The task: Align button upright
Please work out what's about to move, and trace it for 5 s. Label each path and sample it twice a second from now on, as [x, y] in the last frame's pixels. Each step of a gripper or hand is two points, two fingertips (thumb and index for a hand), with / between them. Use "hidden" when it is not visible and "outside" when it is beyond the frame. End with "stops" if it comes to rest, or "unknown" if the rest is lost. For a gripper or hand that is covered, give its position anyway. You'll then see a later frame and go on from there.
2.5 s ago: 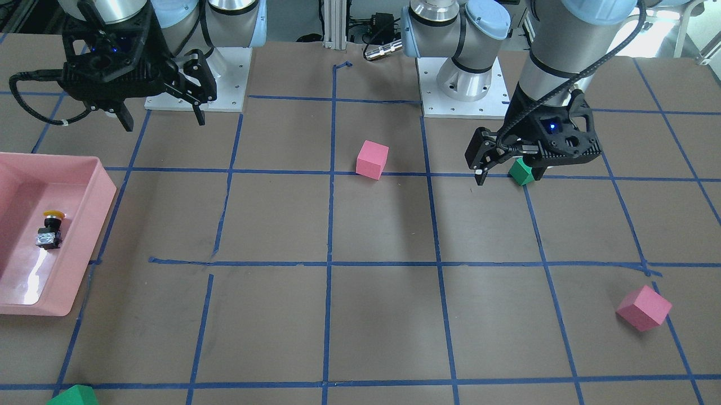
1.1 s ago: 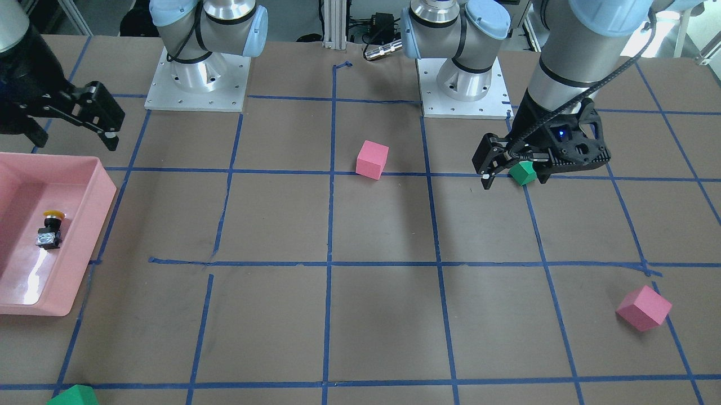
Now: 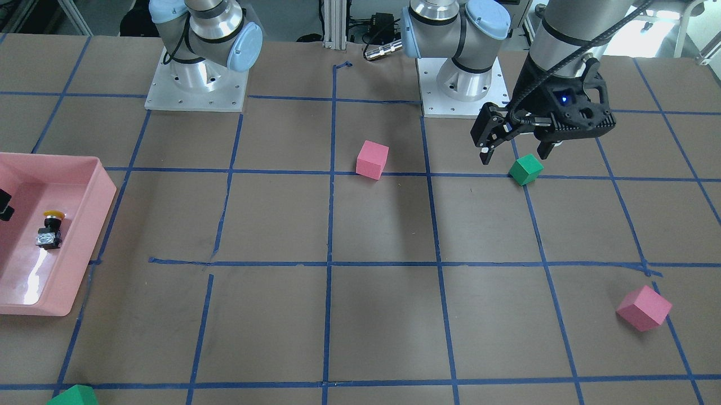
robot's left gripper: [541, 149]/[487, 158] [548, 139]/[492, 149] [543, 131]/[487, 139] [533, 137]/[477, 139] stops
robot's right gripper: [7, 216]/outside [10, 226]/outside [12, 233]/outside [25, 240]/outside [33, 239]/outside [35, 241]/outside [39, 246]/outside [48, 247]/[6, 249] [50, 247]/[7, 248] [58, 244]/[14, 246] [64, 241]/[22, 243]

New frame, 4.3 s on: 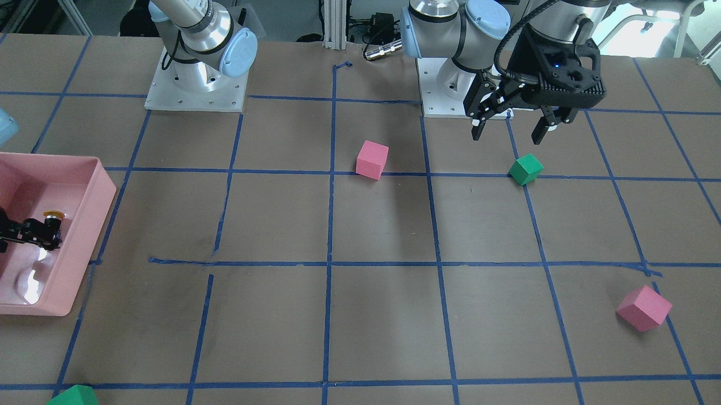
yellow-capped black push button: [50, 231] [50, 231] [50, 231] [50, 231] [42, 229] [26, 226] [9, 223] [51, 230] [99, 239] hidden hidden
robot's right gripper: [53, 246]/[8, 248] [63, 241]/[20, 243] [65, 240]/[23, 242] [63, 240]/[27, 242] [56, 240]/[38, 241] [46, 240]/[27, 241] [4, 235]/outside [25, 245]/outside [149, 261]/[125, 262] [263, 266]/[242, 266] [327, 270]/[307, 270]

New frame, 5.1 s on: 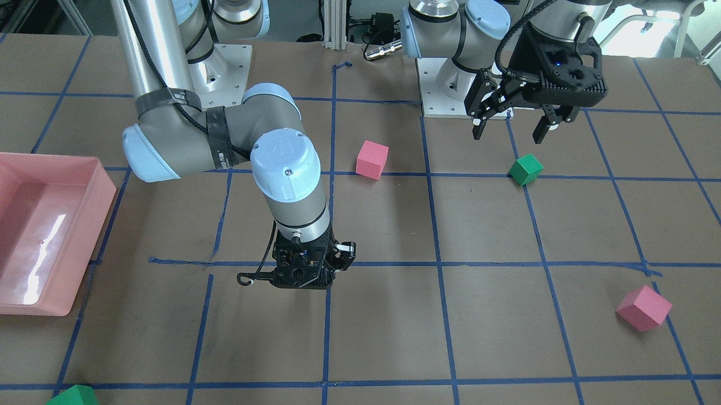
robot's left gripper: [535, 135]/[478, 135] [535, 135]/[478, 135] [534, 135]/[477, 135] [534, 135]/[477, 135] [534, 135]/[477, 135] [534, 136]/[477, 136] [538, 140]/[480, 140] [553, 152]/[493, 154] [508, 167]/[455, 171] [460, 179]/[412, 183] [427, 180]/[382, 182]
robot's right gripper: [332, 272]/[312, 272] [347, 275]/[328, 275] [347, 272]/[329, 272] [346, 271]/[329, 271] [349, 267]/[330, 267] [358, 261]/[321, 262] [330, 228]/[282, 231] [234, 157]/[179, 160] [207, 115]/[148, 120] [197, 117]/[136, 118] [196, 122]/[135, 119]

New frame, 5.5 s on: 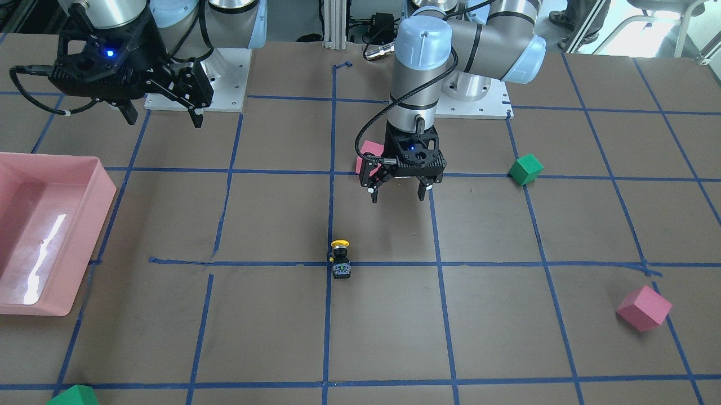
yellow-capped black push button: [340, 260] [340, 260] [340, 260] [340, 260] [340, 260] [341, 260] [342, 258] [335, 252] [329, 246] [324, 242] [327, 250]
hand on the left: outside outside outside outside outside [640, 24]/[630, 27] [566, 29]/[553, 34] outside outside outside outside
robot's left gripper: [421, 190]/[378, 196] [412, 202]/[371, 209] [394, 212]/[355, 220] [371, 238]/[332, 245] [363, 244]/[326, 246] [356, 244]/[336, 245] [360, 249]/[342, 250] [366, 241]/[348, 246] [334, 217]/[321, 229] [328, 229]/[321, 245] [328, 234]/[322, 251]

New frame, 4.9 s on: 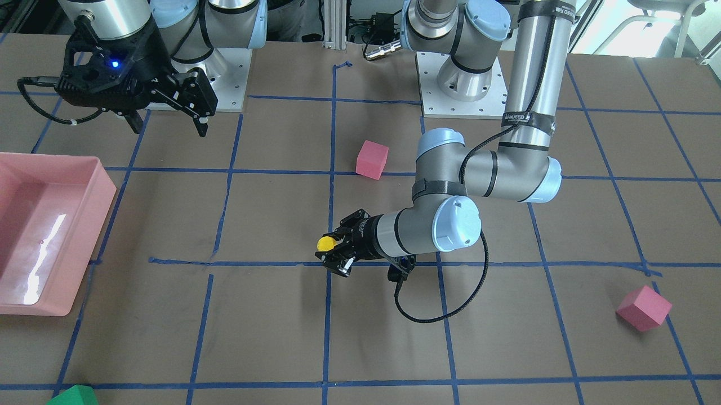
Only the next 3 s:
robot's left gripper: [329, 234]/[323, 251] [328, 232]/[320, 254] [343, 227]/[325, 264] [371, 175]/[338, 205] [453, 116]/[396, 120] [518, 122]/[456, 117] [522, 144]/[462, 138]

